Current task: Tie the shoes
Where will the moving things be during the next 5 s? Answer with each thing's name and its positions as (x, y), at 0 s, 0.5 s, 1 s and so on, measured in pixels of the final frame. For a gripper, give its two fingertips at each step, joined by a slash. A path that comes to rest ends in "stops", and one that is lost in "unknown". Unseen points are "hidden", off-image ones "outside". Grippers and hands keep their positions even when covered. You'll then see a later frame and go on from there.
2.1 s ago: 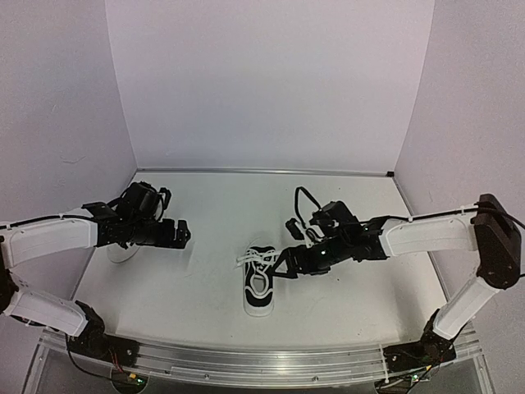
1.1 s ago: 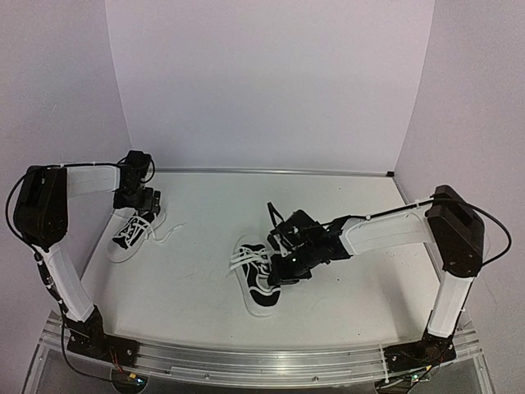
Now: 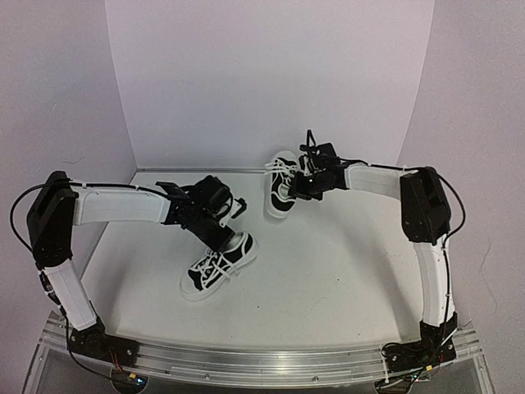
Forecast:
black sneaker with white laces: (281, 185) (269, 200) stops
black sneaker with white laces: (218, 266) (241, 293) (247, 294) (250, 294) (259, 292) (267, 289) (267, 289) (268, 288) (274, 282) (276, 263) (278, 242)
left gripper: (226, 248)/(229, 245) (253, 282)/(258, 280) (233, 292)/(250, 282) (209, 313)/(225, 293) (223, 301)/(237, 279) (238, 260)/(248, 251) (237, 301)/(243, 296) (249, 298)/(253, 293) (258, 287)/(260, 283) (260, 270)/(262, 266) (247, 260)/(249, 255)
right gripper: (290, 194)/(293, 192) (273, 192)/(277, 190) (277, 212)/(291, 215) (270, 260)/(272, 256) (279, 284)/(285, 282) (276, 296)/(283, 292) (277, 282)/(283, 281) (273, 291)/(284, 288) (287, 288)/(291, 287) (290, 272)/(293, 270) (292, 253)/(295, 251)

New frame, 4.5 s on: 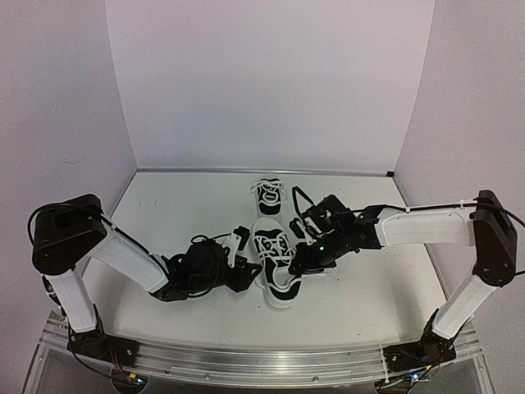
black sneaker with white laces: (276, 263) (279, 240) (276, 218) (271, 210) (271, 205) (282, 215) (280, 248) (274, 272) (274, 278) stops
left gripper: (260, 270)/(262, 266) (246, 259)/(248, 255) (252, 258)/(235, 244) (271, 258)/(254, 245) (271, 250)/(260, 241) (233, 229)/(232, 226) (204, 223)/(203, 220) (215, 246)/(214, 243) (219, 250)/(218, 248) (223, 252)/(222, 249) (224, 252)/(223, 250)
right gripper: (290, 272)/(293, 270) (292, 252)/(295, 250) (290, 231)/(293, 229) (284, 223)/(287, 222) (284, 219)/(287, 218) (293, 230)/(297, 228) (292, 260)/(296, 258) (279, 273)/(283, 270) (257, 254)/(259, 250) (233, 245)/(231, 240) (224, 250)/(223, 246)

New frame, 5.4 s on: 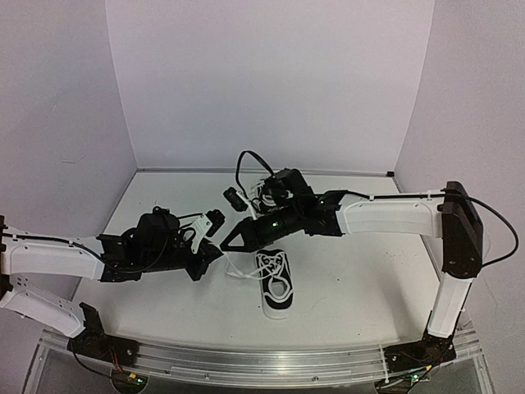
left gripper: (224, 253)/(223, 250) (224, 250)/(223, 247) (210, 230)/(209, 227) (221, 235)/(221, 231) (224, 249)/(223, 245) (227, 277)/(226, 273) (234, 276)/(234, 273) (238, 272)/(238, 268) (240, 271)/(239, 268) (242, 252)/(241, 249) (243, 237)/(242, 233)
right gripper: (221, 250)/(220, 246) (240, 239)/(240, 236) (336, 181)/(336, 179) (317, 217)/(317, 214) (225, 198)/(225, 195) (224, 235)/(223, 231) (254, 252)/(263, 252) (258, 259)/(264, 259) (258, 257)/(262, 257) (263, 258)/(266, 257) (265, 249)/(267, 247)

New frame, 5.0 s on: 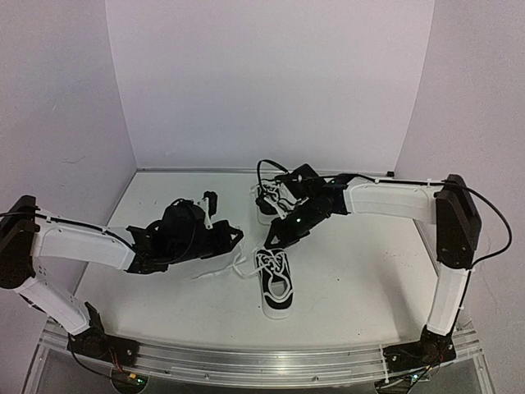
left gripper: (243, 236)/(242, 232) (254, 235)/(253, 232) (263, 236)/(262, 233) (269, 242)/(268, 239) (274, 250)/(273, 247) (276, 256)/(275, 253) (278, 254)/(277, 251) (278, 255)/(277, 252) (274, 258)/(275, 251) (270, 262)/(273, 250) (250, 237)/(250, 232)
right gripper: (265, 248)/(267, 246) (266, 250)/(268, 248) (268, 251)/(269, 249) (269, 252)/(270, 249) (271, 251)/(271, 249) (271, 250)/(272, 248) (287, 259)/(287, 255) (274, 272)/(277, 268) (273, 269)/(275, 266) (272, 266)/(273, 264) (277, 266)/(279, 264)

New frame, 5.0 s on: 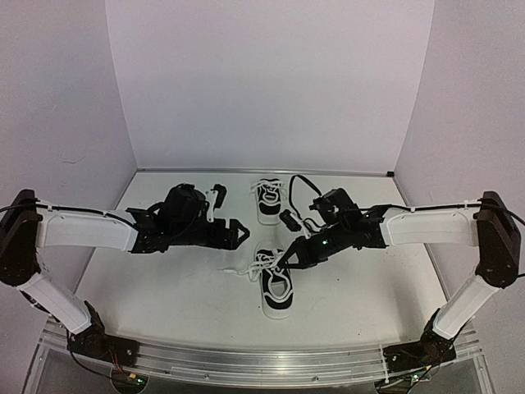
left gripper: (249, 236)/(249, 231) (228, 280)/(234, 275) (238, 276)/(241, 273) (221, 264)/(223, 260) (195, 252)/(197, 248) (178, 254)/(180, 250) (181, 269)/(183, 265) (217, 271)/(219, 268) (244, 259)/(246, 256) (214, 243)/(215, 240) (184, 258)/(185, 254)
right gripper: (277, 266)/(279, 264) (280, 268)/(281, 266) (281, 268)/(282, 266) (302, 269)/(303, 266) (349, 261)/(350, 258) (382, 259)/(383, 256) (379, 269)/(380, 266) (330, 282)/(332, 280) (303, 276)/(304, 274) (341, 252)/(342, 249) (372, 267)/(373, 265)

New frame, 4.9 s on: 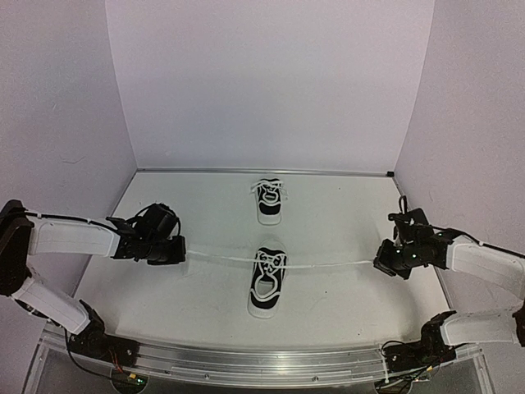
left gripper: (184, 254)/(185, 250) (183, 269)/(185, 266) (184, 261)/(188, 253) (206, 263)/(213, 255) (228, 269)/(235, 263) (237, 271)/(242, 267) (241, 267)/(244, 264) (253, 249)/(254, 246) (263, 246)/(264, 243) (267, 245)/(269, 242) (266, 251)/(264, 241)
right gripper: (373, 263)/(374, 261) (370, 278)/(371, 275) (363, 265)/(362, 261) (350, 241)/(348, 237) (339, 233)/(337, 228) (334, 235)/(333, 231) (331, 232)/(330, 228) (309, 230)/(307, 226) (281, 238)/(279, 233) (267, 244)/(267, 240) (267, 245)/(268, 242)

